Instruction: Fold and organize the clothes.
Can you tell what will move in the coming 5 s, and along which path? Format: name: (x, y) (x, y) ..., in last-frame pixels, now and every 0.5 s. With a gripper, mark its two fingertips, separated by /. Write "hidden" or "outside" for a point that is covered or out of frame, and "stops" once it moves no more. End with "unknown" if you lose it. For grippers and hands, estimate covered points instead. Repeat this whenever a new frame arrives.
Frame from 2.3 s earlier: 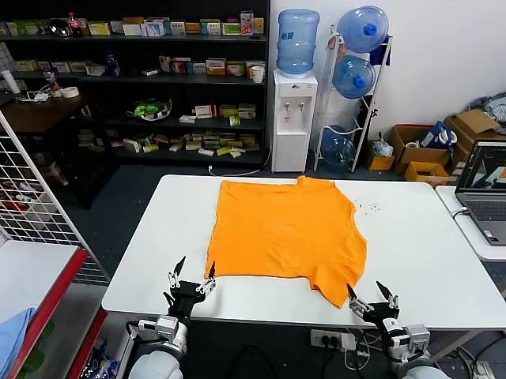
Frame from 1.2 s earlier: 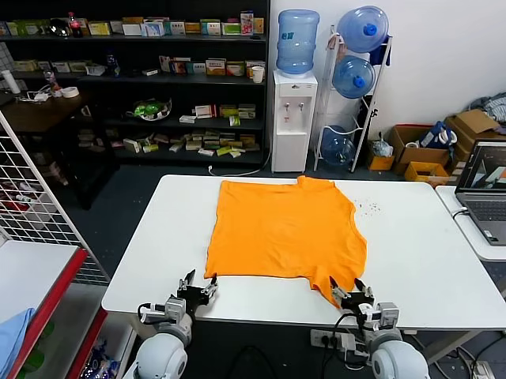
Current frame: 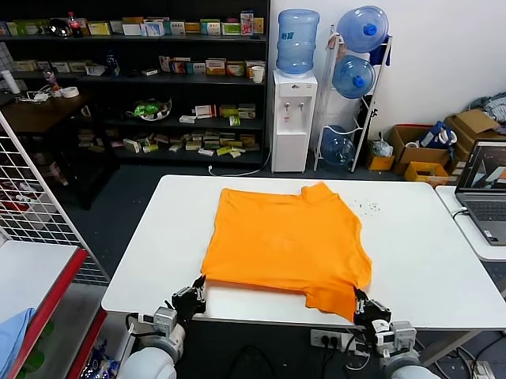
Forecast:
orange T-shirt: (290, 244) (293, 248) (292, 235) (291, 230) (291, 230) (291, 230) (291, 230) (294, 235) (293, 250) (291, 264) (291, 266)
robot's left gripper: (203, 275)/(205, 275) (207, 273)/(209, 273) (207, 257)/(209, 257) (214, 245)/(215, 245) (206, 241)/(219, 244) (198, 250)/(225, 255) (206, 256)/(228, 260) (216, 263)/(223, 264) (215, 277)/(217, 277) (206, 294)/(209, 295) (195, 292)/(214, 297)
robot's right gripper: (359, 291)/(357, 291) (361, 281)/(358, 281) (368, 255)/(365, 255) (360, 239)/(357, 239) (366, 245)/(348, 247) (379, 263)/(350, 266) (378, 271)/(357, 273) (374, 273)/(369, 274) (379, 288)/(377, 288) (379, 309)/(376, 309) (391, 292)/(368, 296)

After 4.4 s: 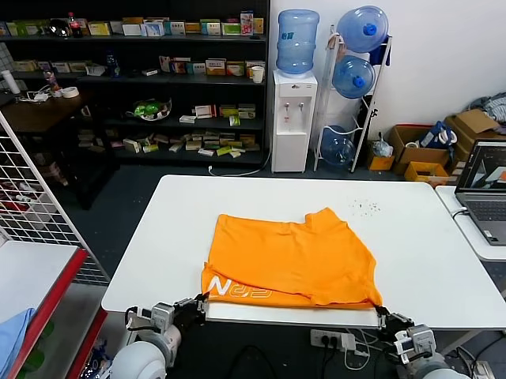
robot's left gripper: (208, 291)/(210, 292) (197, 295)/(213, 299) (197, 263)/(225, 270) (207, 226)/(233, 232) (209, 213)/(233, 217) (209, 219)/(229, 223) (214, 226)/(220, 227) (212, 224)/(213, 224) (217, 224)/(219, 224) (216, 225)/(217, 226) (214, 228)/(216, 228)
robot's right gripper: (379, 307)/(376, 307) (390, 298)/(371, 301) (395, 264)/(364, 268) (383, 233)/(357, 234) (367, 221)/(343, 221) (352, 224)/(339, 224) (347, 226)/(345, 226) (350, 218)/(348, 218) (345, 214)/(335, 214) (338, 221)/(318, 220) (330, 224)/(324, 224)

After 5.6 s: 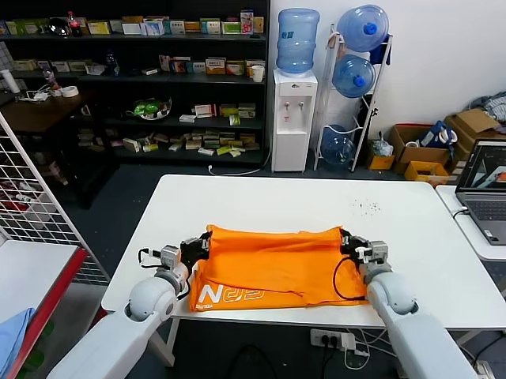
orange T-shirt: (280, 269) (280, 283) (279, 283) (279, 283) (277, 283) (242, 276) (218, 272) (226, 273) (242, 274) (251, 275) (251, 275)
robot's left gripper: (211, 230)/(212, 230) (208, 259)/(210, 260) (200, 264)/(210, 267) (190, 271)/(216, 274) (198, 277)/(211, 277) (179, 265)/(181, 265) (140, 251)/(142, 251) (193, 258)/(195, 258) (246, 253)/(248, 253) (273, 259)/(280, 260) (263, 254)/(287, 253)
robot's right gripper: (344, 232)/(342, 232) (355, 266)/(353, 267) (359, 272)/(344, 275) (364, 273)/(334, 280) (363, 272)/(333, 279) (367, 266)/(336, 272) (366, 262)/(335, 268) (366, 261)/(336, 266) (368, 258)/(338, 262) (366, 259)/(336, 262) (364, 260)/(334, 263)

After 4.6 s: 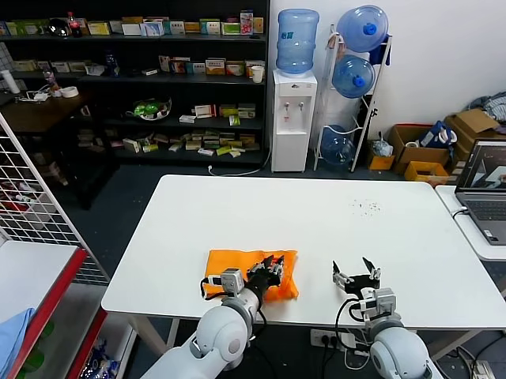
orange T-shirt: (251, 275) (251, 275) (251, 275) (251, 275) (251, 275) (251, 274) (224, 269) (159, 257) (109, 243) (114, 243) (150, 250)
robot's left gripper: (274, 258)/(284, 258) (255, 254)/(281, 254) (210, 266)/(237, 270) (196, 269)/(220, 270) (202, 271)/(222, 271) (216, 270)/(222, 270) (200, 263)/(202, 263) (131, 244)/(133, 245) (66, 210)/(68, 211) (111, 231)/(113, 232) (168, 243)/(170, 243)
robot's right gripper: (365, 259)/(335, 262) (363, 260)/(333, 264) (361, 261)/(332, 267) (363, 263)/(334, 269) (362, 262)/(333, 268) (362, 261)/(333, 267) (357, 260)/(327, 266) (349, 258)/(321, 264) (345, 256)/(317, 262) (348, 262)/(320, 268) (352, 263)/(323, 270)

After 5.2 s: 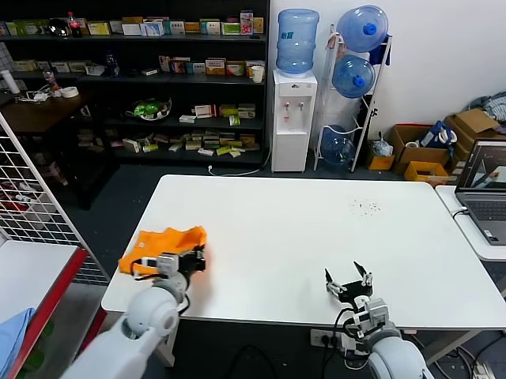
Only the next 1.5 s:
orange T-shirt: (163, 252) (193, 254) (223, 256) (253, 257)
robot's left gripper: (192, 243)/(195, 244) (263, 250)/(265, 250) (287, 242)/(299, 240) (225, 238)/(253, 242)
robot's right gripper: (356, 263)/(326, 270) (373, 267)/(343, 273) (378, 266)/(348, 272) (380, 256)/(350, 260)

